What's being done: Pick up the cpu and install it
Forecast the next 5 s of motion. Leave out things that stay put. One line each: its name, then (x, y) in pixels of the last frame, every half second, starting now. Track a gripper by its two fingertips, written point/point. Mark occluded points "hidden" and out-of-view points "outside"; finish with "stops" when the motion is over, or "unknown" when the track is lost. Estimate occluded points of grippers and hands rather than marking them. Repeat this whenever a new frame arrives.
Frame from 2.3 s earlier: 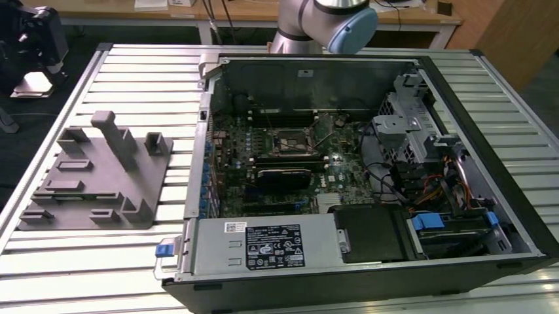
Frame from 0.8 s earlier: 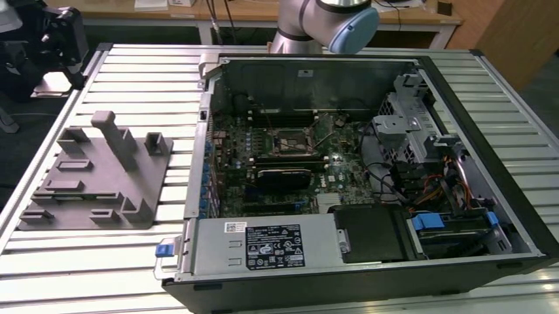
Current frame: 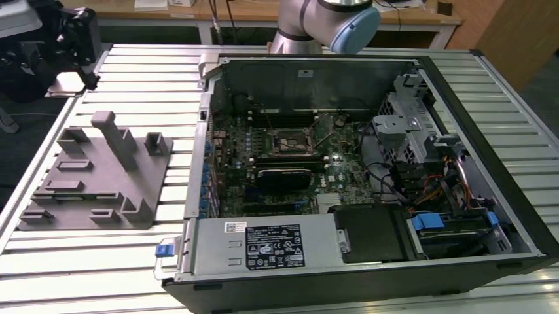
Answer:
silver CPU chip: (66, 84) (76, 84) (86, 84) (96, 84) (106, 84) (116, 84) (127, 84) (137, 83) (148, 83) (158, 83) (168, 83)
gripper: (92, 85)/(59, 85) (100, 85)/(67, 85) (109, 85)/(75, 85) (118, 85)/(85, 85) (128, 85)/(95, 85) (137, 85)/(104, 85) (147, 85)/(115, 85) (158, 85)/(125, 85) (168, 84)/(135, 85) (178, 84)/(146, 85) (188, 84)/(156, 85)

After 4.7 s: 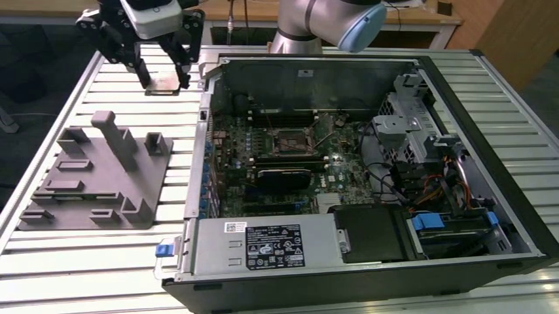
silver CPU chip: (162, 83) (172, 83) (183, 82) (194, 82) (204, 82) (211, 82) (219, 82) (228, 81) (234, 81) (239, 81) (245, 81)
gripper: (182, 84)/(150, 85) (193, 84)/(161, 84) (203, 84)/(171, 84) (212, 84)/(181, 84) (222, 83)/(190, 84) (230, 83)/(199, 84) (238, 83)/(207, 83) (246, 83)/(215, 83) (255, 82)/(224, 83) (263, 82)/(232, 83) (265, 82)/(235, 83)

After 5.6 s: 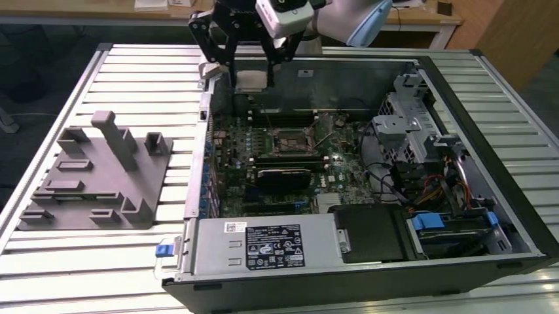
silver CPU chip: (252, 81) (255, 85) (258, 89) (262, 93) (266, 96) (268, 99) (270, 102) (271, 105) (273, 107) (274, 109) (276, 112)
gripper: (267, 83)/(236, 83) (270, 86)/(240, 87) (273, 90)/(244, 91) (277, 94)/(248, 95) (280, 98)/(252, 98) (282, 101)/(254, 102) (285, 104)/(258, 104) (285, 106)/(258, 107) (285, 109)/(259, 109) (287, 112)/(261, 112) (288, 114)/(263, 115)

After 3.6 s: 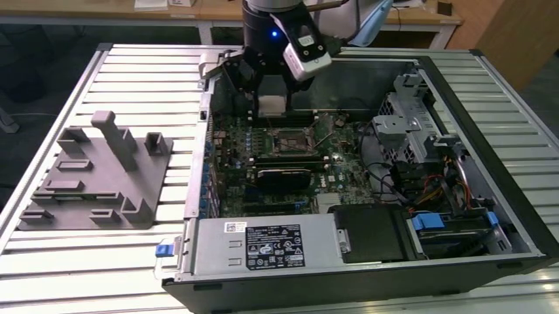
silver CPU chip: (272, 106) (273, 108) (275, 110) (276, 112) (278, 114) (281, 115) (284, 116) (288, 119) (291, 120) (294, 122) (294, 123)
gripper: (285, 107)/(258, 107) (285, 109)/(259, 110) (287, 112)/(261, 113) (288, 115)/(263, 115) (290, 116)/(265, 116) (292, 116)/(267, 117) (296, 118)/(272, 118) (299, 120)/(275, 120) (302, 121)/(279, 122) stops

